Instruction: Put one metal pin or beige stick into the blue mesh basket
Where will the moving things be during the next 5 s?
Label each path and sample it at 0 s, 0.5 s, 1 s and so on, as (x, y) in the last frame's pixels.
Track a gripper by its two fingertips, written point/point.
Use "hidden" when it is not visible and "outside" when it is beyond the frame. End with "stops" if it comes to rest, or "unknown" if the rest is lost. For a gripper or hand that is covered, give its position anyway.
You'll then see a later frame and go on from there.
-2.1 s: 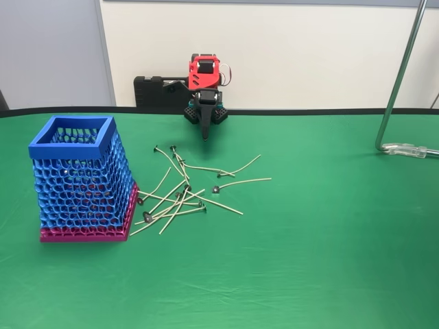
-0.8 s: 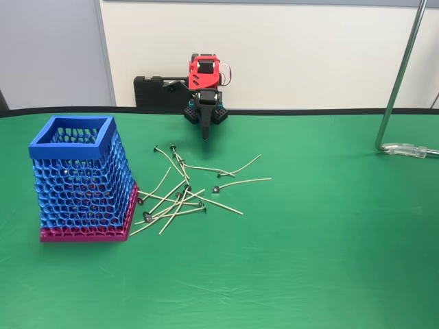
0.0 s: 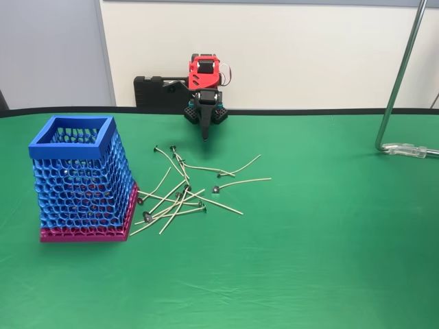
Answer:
gripper: (205, 141)/(205, 141) (205, 141)/(205, 141) (205, 141)/(205, 141) (204, 141)/(204, 141) (199, 135)/(199, 135) (183, 137)/(183, 137) (184, 160)/(184, 160) (194, 168)/(194, 168) (194, 177)/(194, 177) (190, 180)/(187, 182) (190, 184)/(187, 186)

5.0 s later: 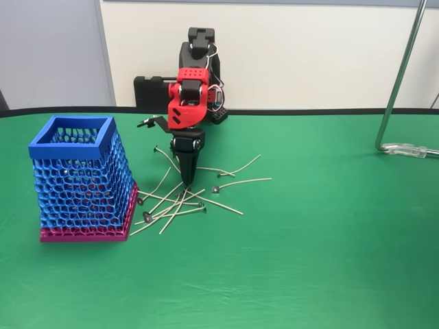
beige stick with metal base: (176, 210) (176, 210) (176, 210) (177, 207) (176, 202) (178, 187) (185, 151) (175, 88) (124, 28) (83, 42) (62, 55)
gripper: (190, 184)/(187, 186) (190, 185)/(188, 187) (190, 187)/(188, 189) (189, 187)/(187, 188) (188, 187)/(188, 187) (192, 175)/(192, 175) (194, 146)/(194, 146) (180, 95)/(180, 95) (134, 45)/(134, 45) (102, 63)/(102, 63) (82, 85)/(81, 85)

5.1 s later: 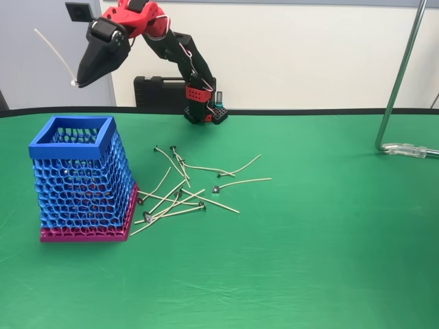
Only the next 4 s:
beige stick with metal base: (59, 58) (51, 69) (58, 146) (21, 228) (10, 255) stops
gripper: (78, 85)/(78, 85) (68, 96)/(68, 95) (63, 89)/(56, 70) (63, 86)/(54, 63) (100, 89)/(100, 89) (187, 86)/(187, 86) (216, 92)/(216, 92) (210, 120)/(210, 120) (209, 140)/(209, 140)

